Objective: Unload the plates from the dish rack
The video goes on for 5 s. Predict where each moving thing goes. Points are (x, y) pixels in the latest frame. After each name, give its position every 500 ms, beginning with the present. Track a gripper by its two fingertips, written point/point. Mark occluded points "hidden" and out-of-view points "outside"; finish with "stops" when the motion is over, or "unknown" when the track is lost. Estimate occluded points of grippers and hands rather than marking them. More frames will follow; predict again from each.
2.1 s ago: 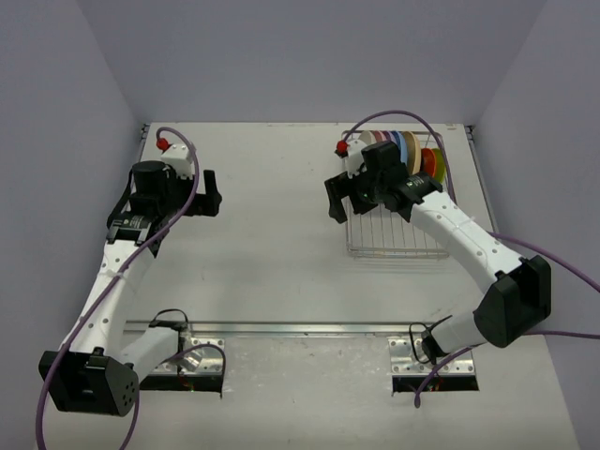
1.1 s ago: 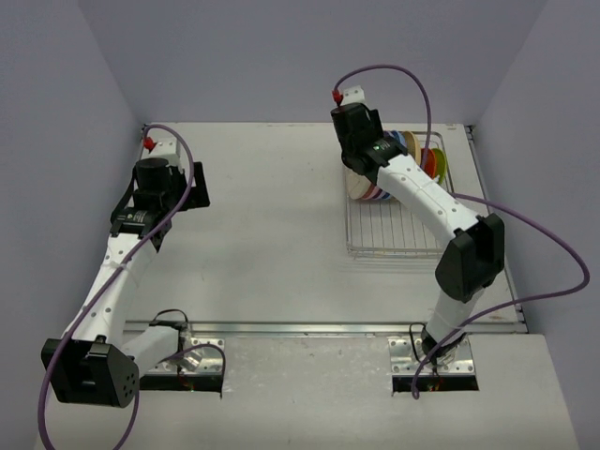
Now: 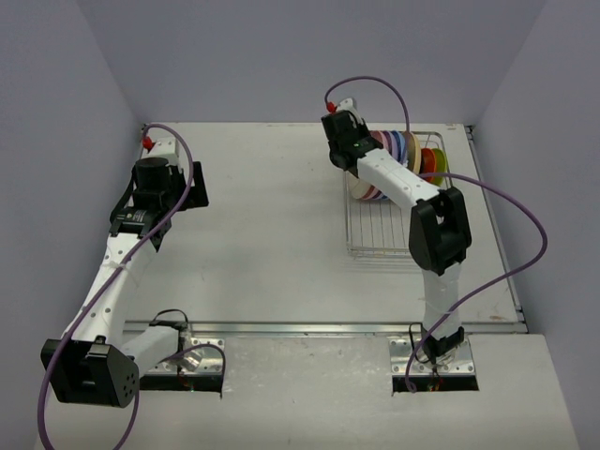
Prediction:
cream plate: (363, 165) (365, 161) (373, 128) (315, 156) (290, 209) (283, 216) (273, 209) (238, 184) (205, 165) (207, 171) (207, 172)
robot's left gripper: (166, 193)/(202, 191) (165, 193)/(201, 192) (166, 193)/(202, 192) (201, 176)/(232, 189) (235, 190)/(250, 196) (245, 200)/(251, 203) (249, 205)/(249, 205) (198, 177)/(198, 177) (180, 177)/(180, 177) (179, 182)/(185, 179) (156, 159)/(172, 152)
robot's right gripper: (377, 147)/(378, 147) (374, 135)/(374, 135) (383, 106)/(383, 106) (341, 119)/(341, 119) (308, 186)/(308, 186) (300, 186)/(300, 186) (294, 189)/(307, 181) (316, 173)/(346, 160) (352, 164)/(385, 158) (354, 164)/(387, 157) (364, 160)/(395, 152)

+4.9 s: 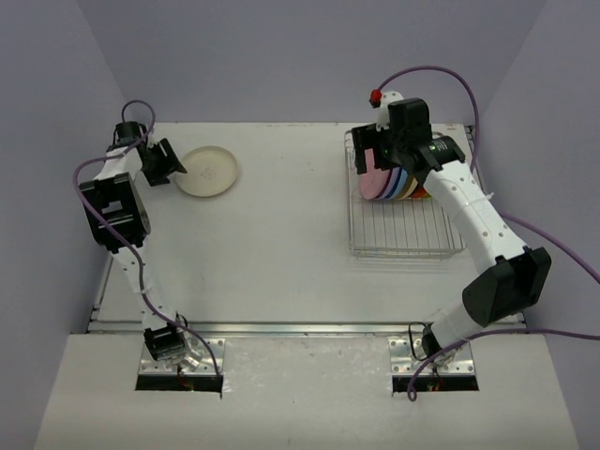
pink plate: (375, 165) (375, 165) (375, 165) (375, 165) (375, 165) (376, 157) (381, 122) (335, 149) (301, 196) (293, 207) (291, 212)
robot's left gripper: (171, 180)/(185, 172) (139, 117)/(165, 114) (156, 167)/(180, 164) (152, 155)/(177, 154) (150, 155)/(181, 154) (151, 156)/(185, 155) (155, 156)/(189, 156) (202, 168)/(226, 172) (243, 184)/(258, 189) (255, 192)/(261, 194) (261, 202)/(261, 202)
robot's right gripper: (358, 162)/(391, 154) (382, 157)/(400, 153) (376, 150)/(389, 146) (384, 147)/(393, 143) (386, 145)/(387, 145) (383, 135)/(383, 135) (392, 98)/(392, 98) (366, 120)/(366, 120) (324, 169)/(324, 169) (317, 175)/(317, 175) (313, 179)/(313, 179)

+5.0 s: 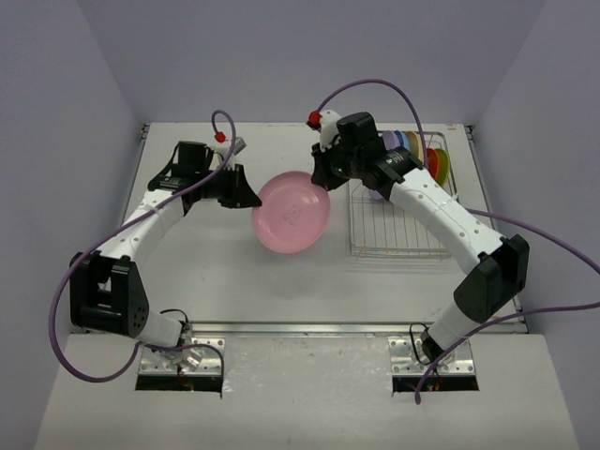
pink plate: (291, 212) (277, 200) (216, 159) (211, 160) (208, 169) stops
robot's left gripper: (261, 203)/(261, 203) (252, 197)/(252, 197) (188, 160)/(188, 160) (181, 168)/(181, 168) (172, 180)/(182, 175) (154, 161)/(172, 154) (151, 145)/(175, 142) (155, 156)/(179, 154) stops
robot's right gripper: (313, 179)/(313, 179) (303, 179)/(331, 165) (312, 176)/(342, 161) (323, 173)/(355, 159) (358, 167)/(392, 159) (373, 162)/(396, 155) (381, 149)/(394, 146) (384, 152)/(394, 149) (378, 142)/(388, 137) (389, 138)/(399, 133) (395, 140)/(401, 137)

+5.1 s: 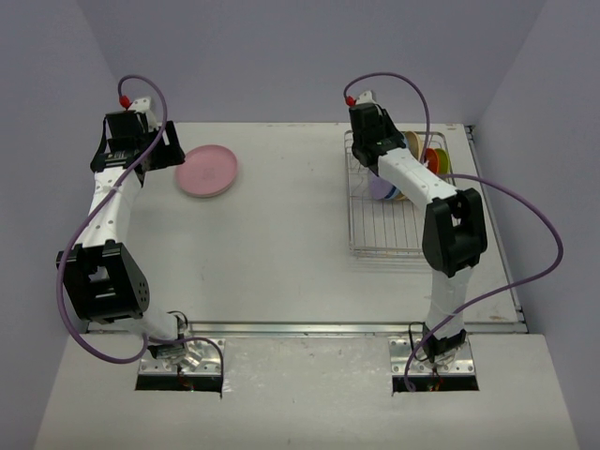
purple plate: (384, 165) (384, 165) (384, 153) (372, 130) (327, 150) (306, 183) (294, 182) (248, 162) (220, 168) (209, 170) (208, 169)
robot's left gripper: (159, 158)/(183, 156) (159, 158)/(183, 156) (156, 159)/(189, 155) (167, 155)/(197, 153) (216, 149)/(239, 155) (253, 167)/(269, 176) (269, 182)/(269, 182) (194, 153)/(194, 153) (185, 177)/(185, 177) (172, 177)/(176, 175) (175, 164)/(189, 162)
robot's right gripper: (396, 139)/(401, 137) (399, 135)/(399, 135) (393, 130)/(393, 130) (396, 111)/(396, 111) (365, 119)/(365, 119) (332, 153)/(332, 153) (328, 159)/(329, 158) (326, 164)/(358, 152) (338, 166)/(371, 154) (345, 163)/(378, 152) (355, 161)/(386, 151)

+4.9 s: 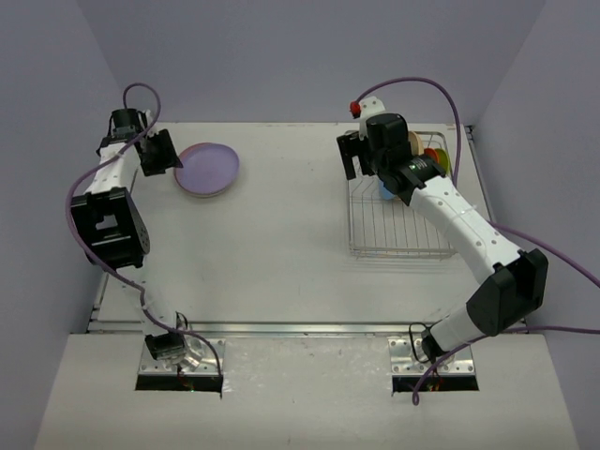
blue plate: (395, 165) (395, 165) (395, 165) (395, 140) (374, 129) (320, 174) (305, 189) (247, 168) (201, 152) (203, 164) (204, 167)
robot's left gripper: (169, 170)/(183, 166) (191, 152)/(213, 156) (188, 158)/(210, 162) (184, 157)/(217, 163) (203, 148)/(234, 156) (243, 158)/(260, 166) (269, 180)/(274, 183) (244, 167)/(244, 167) (171, 164)/(171, 164) (170, 172)/(182, 165) (167, 125)/(192, 126)
robot's right gripper: (351, 162)/(383, 151) (387, 158)/(406, 153) (403, 154)/(410, 152) (413, 135)/(413, 135) (399, 101)/(399, 101) (343, 160)/(343, 160) (329, 169)/(329, 169) (322, 171)/(353, 160) (345, 169)/(378, 160) (354, 167)/(388, 159) (397, 161)/(422, 156)

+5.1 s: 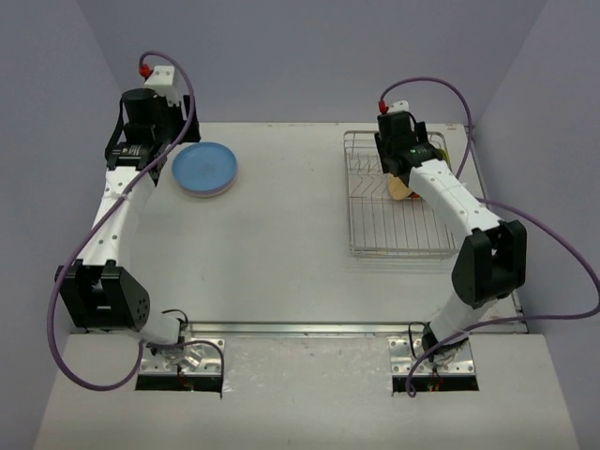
yellow-tan plate: (406, 166) (406, 166) (408, 149) (395, 121) (308, 195) (306, 199) (254, 165) (202, 151) (202, 163) stops
robot's left gripper: (166, 123)/(192, 125) (165, 154)/(190, 156) (162, 149)/(192, 151) (171, 144)/(201, 147) (253, 160)/(271, 171) (277, 178)/(278, 179) (226, 157)/(226, 157) (177, 157)/(177, 157) (173, 170)/(186, 163) (151, 115)/(175, 114) (170, 140)/(195, 144)
robot's right gripper: (399, 161)/(423, 156) (419, 157)/(428, 155) (427, 143)/(427, 143) (433, 106)/(433, 106) (344, 169)/(344, 168) (333, 181)/(333, 181) (330, 179)/(360, 168) (366, 169)/(398, 165) (377, 169)/(410, 166) (415, 168)/(430, 167) (427, 166)/(438, 165)

